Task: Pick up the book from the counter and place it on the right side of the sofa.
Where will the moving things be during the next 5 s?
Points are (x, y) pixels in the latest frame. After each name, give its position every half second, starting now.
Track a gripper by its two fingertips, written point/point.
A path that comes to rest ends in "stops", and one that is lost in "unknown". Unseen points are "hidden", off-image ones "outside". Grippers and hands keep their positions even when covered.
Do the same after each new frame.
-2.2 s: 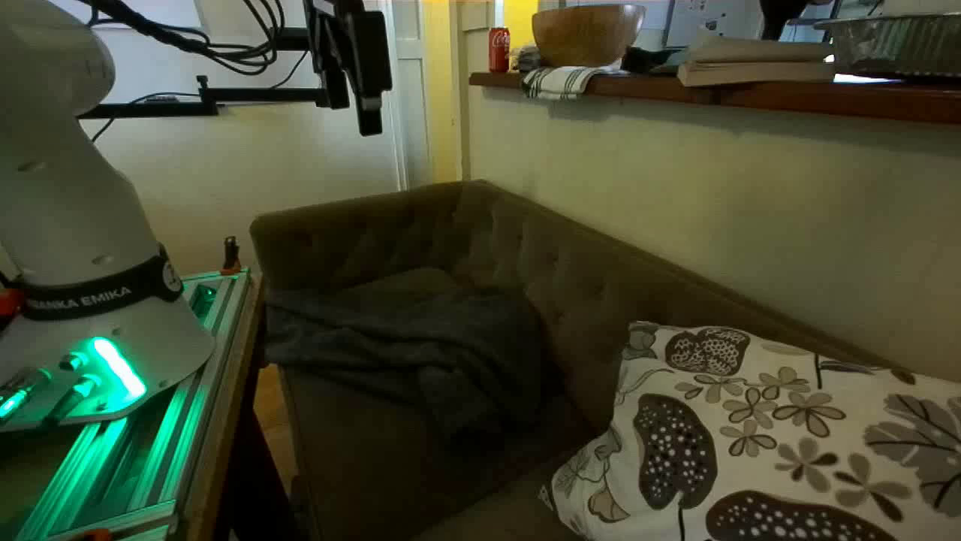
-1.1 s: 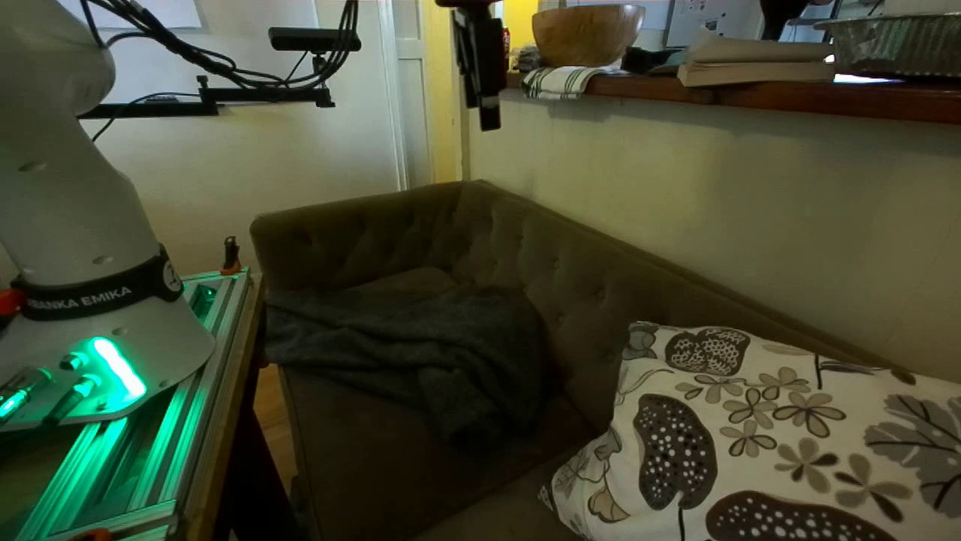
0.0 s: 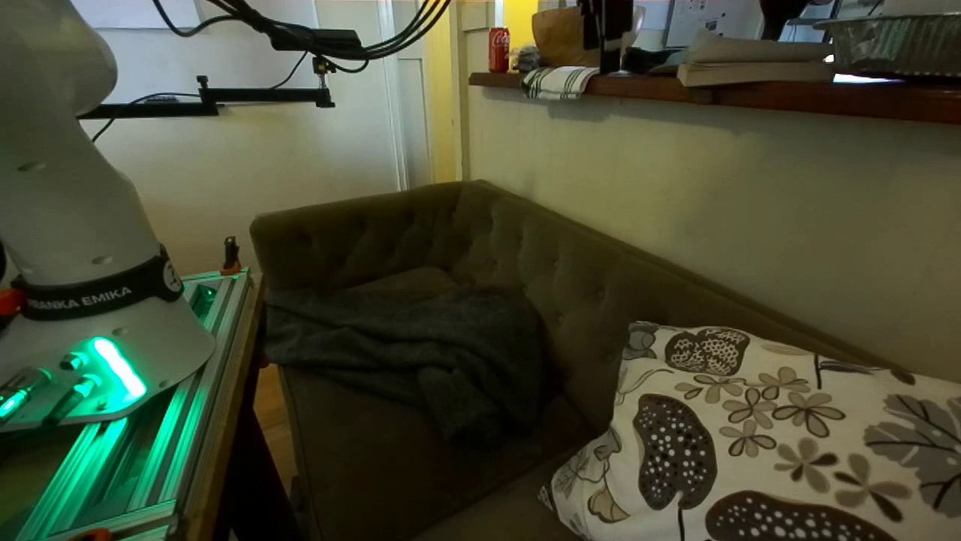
gripper: (610, 71)/(595, 49) (607, 75)/(592, 53) (618, 67)/(607, 45) (664, 57)/(660, 28) (704, 55)/(707, 16) (717, 53)/(722, 13) (723, 74)/(733, 33) (716, 100)/(728, 60) (715, 92)/(728, 50) (696, 95)/(709, 49) (691, 113)/(703, 67)

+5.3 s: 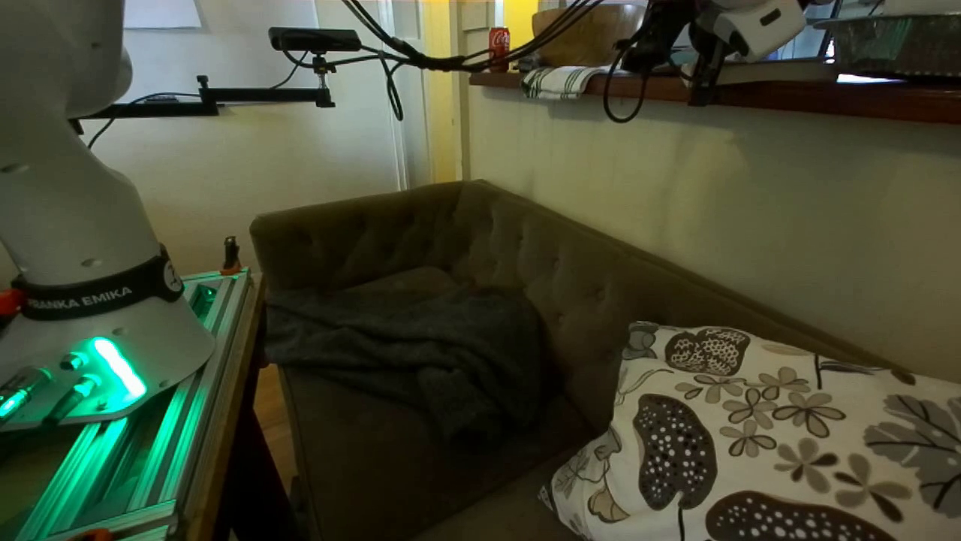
thick paperback book: (755, 63) (754, 59) (738, 42) (715, 28) (761, 70) (807, 112) (857, 155) (909, 209) (934, 258) hidden hidden
gripper: (695, 105)/(705, 66) (703, 76)/(707, 62) (687, 53)/(689, 40) (647, 12)/outside outside (673, 49)/(681, 33) (775, 158)/(790, 138) (812, 188)/(831, 166) outside outside outside

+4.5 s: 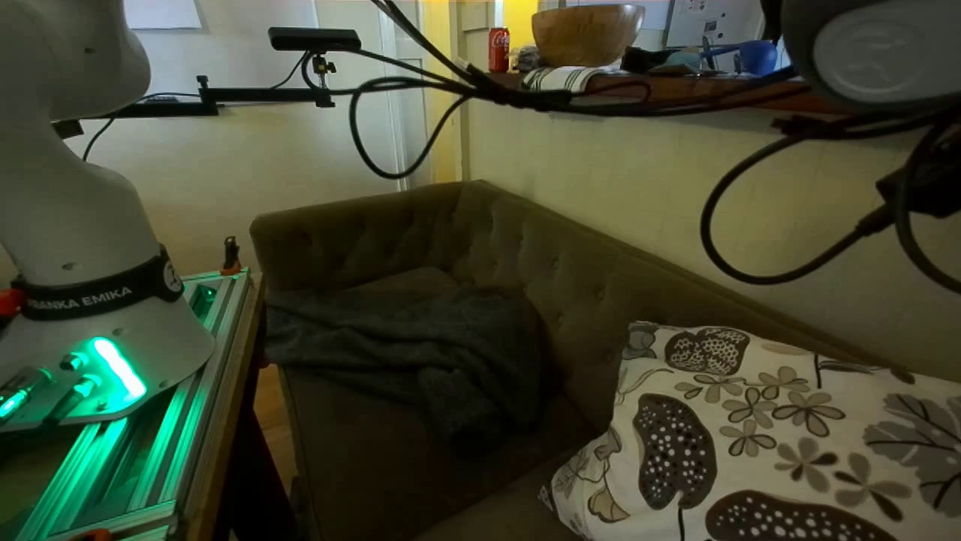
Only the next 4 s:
gripper: outside outside outside outside outside outside outside (906, 371)/(941, 313) (741, 226)/(751, 183)

